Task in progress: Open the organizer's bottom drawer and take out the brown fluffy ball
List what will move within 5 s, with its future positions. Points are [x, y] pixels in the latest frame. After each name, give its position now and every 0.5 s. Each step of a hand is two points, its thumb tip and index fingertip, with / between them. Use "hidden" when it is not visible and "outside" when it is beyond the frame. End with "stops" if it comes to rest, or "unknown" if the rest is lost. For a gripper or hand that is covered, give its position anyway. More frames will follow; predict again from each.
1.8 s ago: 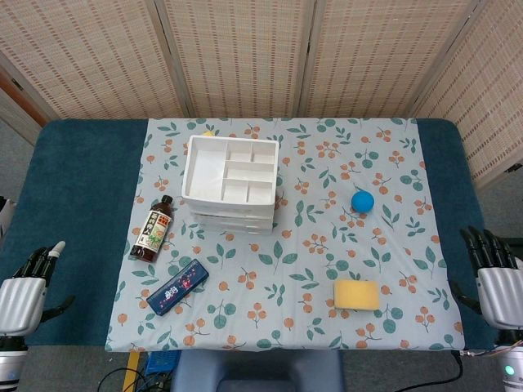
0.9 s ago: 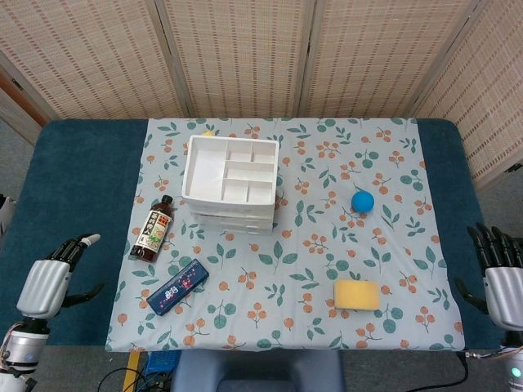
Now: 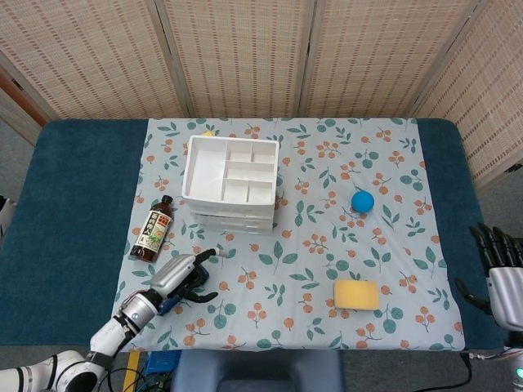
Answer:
left robot hand: [217, 294]/[227, 254] [242, 278]/[239, 243] [242, 265]/[236, 237] [244, 256]/[235, 234] [247, 253]/[238, 234] [247, 249]/[237, 232] [250, 246]/[241, 232] [250, 242]/[241, 231] [249, 239]/[239, 231] [247, 236]/[239, 230] [247, 233]/[239, 229]
right robot hand: [457, 278]/[471, 227] [455, 276]/[468, 224] [457, 277]/[470, 225] [458, 278]/[472, 226] [460, 280]/[475, 228] [462, 280]/[479, 228] [464, 279]/[481, 228] [465, 280]/[484, 228] [467, 281]/[486, 229] stops

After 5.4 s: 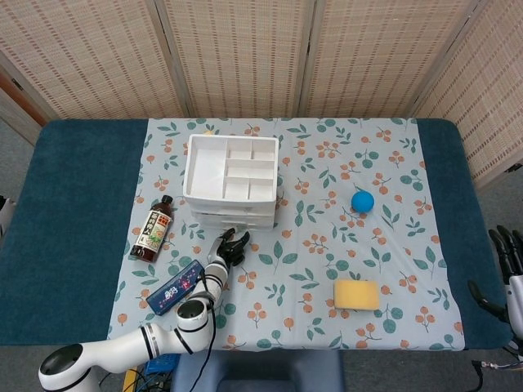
clear plastic drawer: [236, 211] [237, 213] [238, 218] [238, 220] [238, 220] [238, 220] [238, 220] [238, 220] [238, 220] [238, 220] [238, 227]
left robot hand: [248, 233]/[239, 229] [249, 236]/[241, 231] [250, 241]/[243, 235] [248, 246]/[242, 238] [245, 254]/[237, 240] [244, 268]/[236, 240] [246, 260]/[239, 228] [244, 257]/[237, 228] [242, 258]/[237, 230] [242, 260]/[239, 231] [243, 264]/[242, 239]

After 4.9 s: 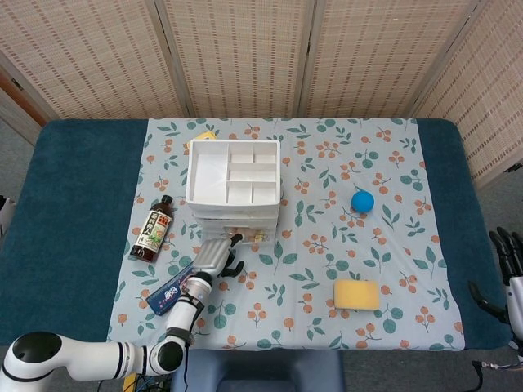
clear plastic drawer: [238, 225] [239, 238] [241, 247] stops
brown fluffy ball: [244, 229] [246, 240] [248, 249] [250, 252] stops
left robot hand: [243, 262]/[241, 237] [244, 271]/[244, 249] [246, 280]/[247, 258] [246, 279]/[251, 256] [245, 269]/[256, 244] [246, 259]/[262, 238] [250, 259]/[267, 244] [252, 262]/[269, 247] [252, 262]/[267, 248] stops
right robot hand: [471, 283]/[490, 232] [468, 283]/[487, 231] [467, 281]/[486, 231] [471, 280]/[491, 230] [476, 278]/[497, 228] [478, 279]/[499, 228] stops

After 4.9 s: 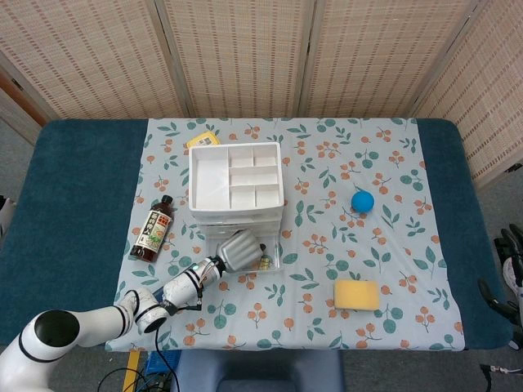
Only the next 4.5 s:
brown fluffy ball: [250, 255] [250, 256] [249, 256] [247, 256] [240, 255] [211, 254] [163, 257] [170, 256] stops
left robot hand: [251, 263]/[263, 249] [251, 263]/[264, 250] [250, 263]/[263, 250] [247, 262]/[260, 249] [241, 262]/[255, 247] [211, 260]/[225, 239] [159, 262]/[173, 238] [158, 264]/[173, 235] [130, 252]/[135, 212] [78, 271]/[68, 228]
right robot hand: [480, 280]/[503, 229] [481, 280]/[503, 229] [480, 279]/[502, 228] [478, 278]/[500, 227] [477, 277]/[500, 227] [475, 277]/[497, 227] [472, 278]/[492, 227] [472, 277]/[493, 227] [467, 277]/[484, 226] [447, 286]/[454, 235]

